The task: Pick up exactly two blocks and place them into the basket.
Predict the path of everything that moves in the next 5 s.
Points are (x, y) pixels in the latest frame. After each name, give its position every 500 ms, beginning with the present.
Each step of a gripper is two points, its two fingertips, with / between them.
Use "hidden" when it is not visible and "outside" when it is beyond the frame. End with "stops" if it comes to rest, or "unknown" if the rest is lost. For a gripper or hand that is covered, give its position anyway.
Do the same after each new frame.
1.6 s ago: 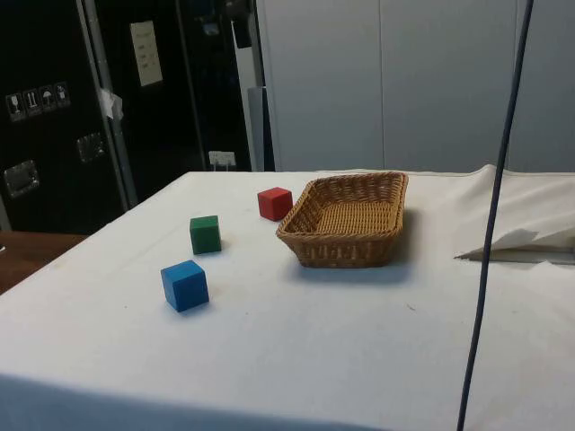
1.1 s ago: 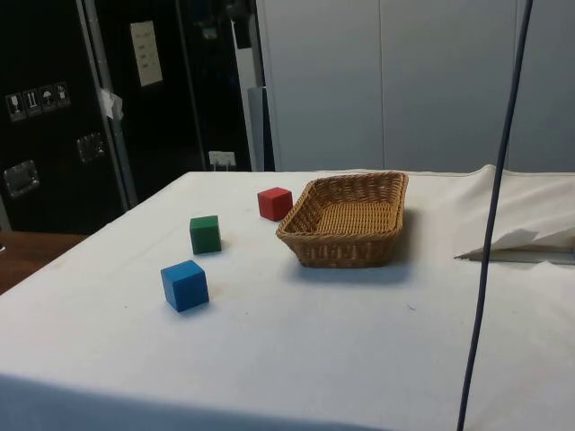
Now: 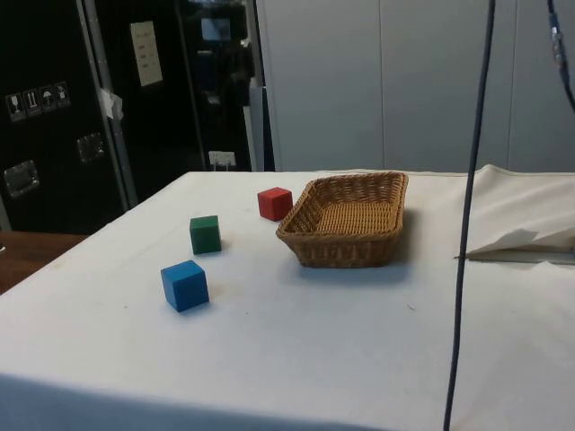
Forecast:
red block: (275, 204) (275, 204) (275, 204) (275, 204) (274, 205) (276, 204) (277, 204) (278, 204) (280, 200) (281, 197) (295, 185)
robot gripper: (214, 106)/(243, 101) (229, 137)/(256, 128) (244, 167)/(268, 154) (254, 191)/(275, 175) (259, 208)/(278, 187) (263, 202)/(283, 183) (268, 196)/(287, 180) (275, 204)/(291, 187) (280, 207)/(287, 192) (281, 203)/(288, 189) (295, 191)/(302, 178)

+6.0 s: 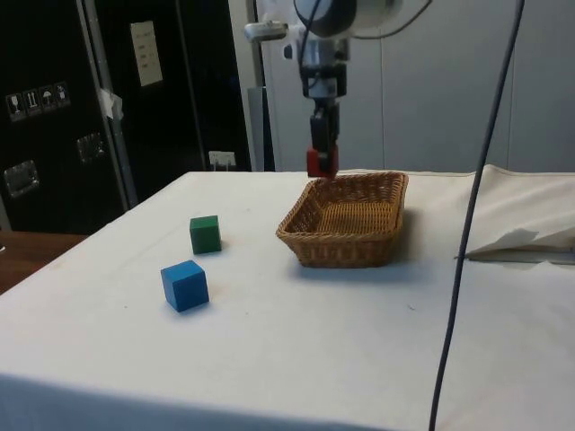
red block: (323, 162) (331, 176) (340, 190) (349, 204) stops
robot gripper: (323, 167)/(330, 156) (328, 171)/(335, 159) (332, 175)/(341, 161) (336, 180)/(346, 163) (308, 170)/(319, 155) (280, 164)/(293, 149) (254, 172)/(268, 157) (227, 187)/(244, 169) (201, 211)/(221, 189) (181, 250)/(203, 226) (169, 284)/(195, 257)

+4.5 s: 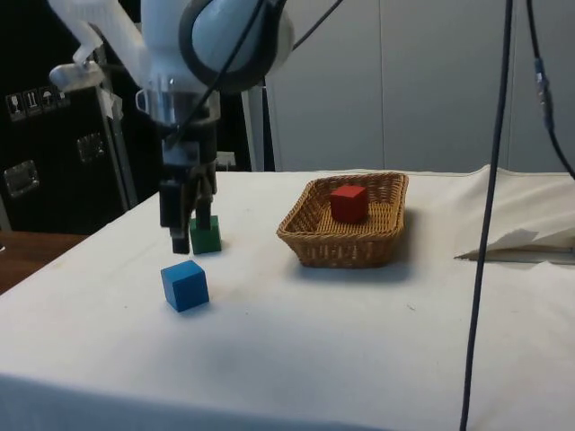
blue block: (185, 286) (185, 286) (177, 296) stops
robot gripper: (181, 250)/(203, 226) (169, 284)/(195, 257) (160, 309)/(184, 267) (155, 307)/(181, 267) (155, 294)/(184, 260) (155, 280)/(187, 254) (164, 273)/(193, 248) (162, 286)/(192, 260) (157, 290)/(192, 264) (154, 292)/(191, 269) (152, 294)/(191, 272)

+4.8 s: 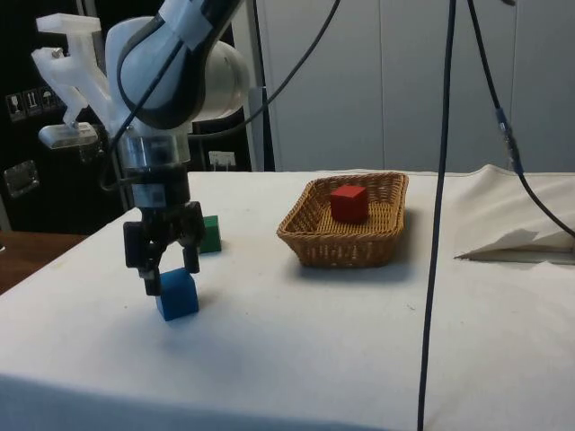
blue block: (176, 294) (176, 294) (181, 296) (183, 285) (204, 256) (229, 229) (255, 203) (281, 181) (308, 175) (323, 182) (336, 189)
robot gripper: (154, 292)/(192, 270) (149, 297)/(190, 276) (154, 299)/(182, 282) (157, 289)/(182, 271) (178, 260)/(202, 244) (203, 234)/(224, 217) (230, 208)/(248, 193) (258, 186)/(274, 172) (286, 181)/(299, 166) (303, 188)/(313, 173) (319, 196)/(326, 181)

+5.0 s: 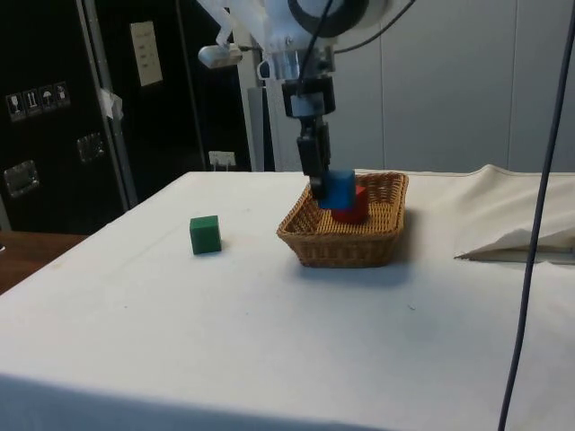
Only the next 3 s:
blue block: (336, 189) (334, 211) (329, 225) stops
robot gripper: (319, 196)/(326, 181) (322, 211)/(328, 193) (323, 219)/(330, 197) (312, 208)/(320, 188) (282, 194)/(291, 177) (257, 189)/(270, 173) (243, 188)/(259, 171)

